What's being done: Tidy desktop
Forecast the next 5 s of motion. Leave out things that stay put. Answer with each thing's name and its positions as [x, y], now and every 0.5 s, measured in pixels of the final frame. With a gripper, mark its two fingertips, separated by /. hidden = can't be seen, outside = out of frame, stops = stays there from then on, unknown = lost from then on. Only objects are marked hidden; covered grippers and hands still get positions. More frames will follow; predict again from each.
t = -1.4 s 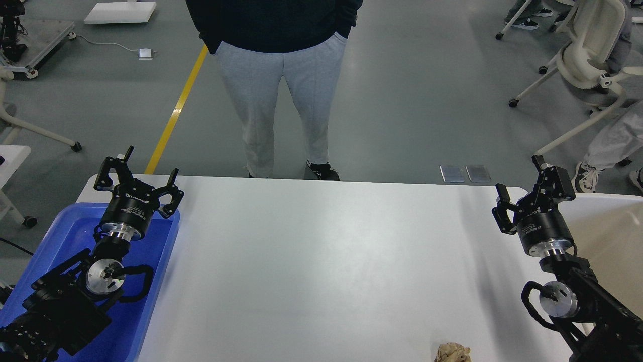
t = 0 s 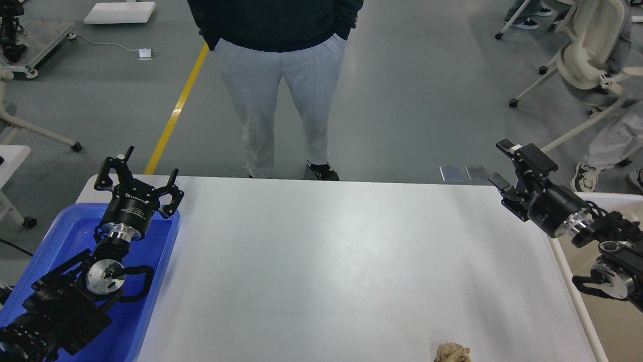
crumpled brown paper ball: [452, 357] [452, 357] [452, 357] [452, 357] [452, 357] hidden hidden [452, 357] [450, 360] [455, 333] [471, 275]
robot's right gripper: [508, 135]/[496, 165] [463, 180]/[483, 195] [457, 204]/[487, 209] [453, 252]/[485, 247] [432, 328]/[461, 314] [415, 344]/[442, 327] [422, 349]/[448, 327] outside/[456, 341] [438, 355]/[438, 355] [440, 337]/[440, 337] [458, 259]/[458, 259]

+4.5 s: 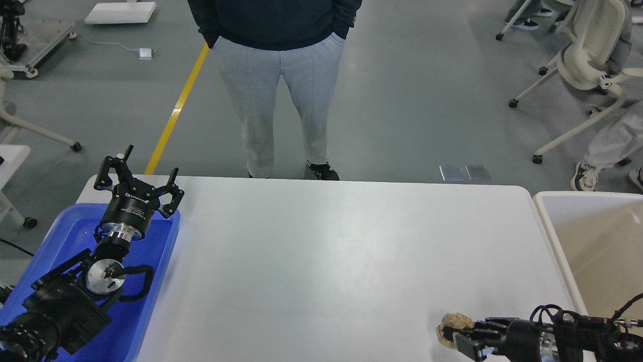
crumpled brown paper ball: [455, 331] [473, 270] [491, 204] [534, 165] [593, 148] [618, 184] [619, 241] hidden hidden hidden hidden
robot's right gripper: [441, 332]/[441, 332] [459, 253]/[459, 253] [471, 193]/[471, 193] [525, 145]/[525, 145] [601, 123]/[601, 123] [631, 177]/[631, 177] [642, 231]/[642, 231] [639, 272]/[639, 272] outside outside outside

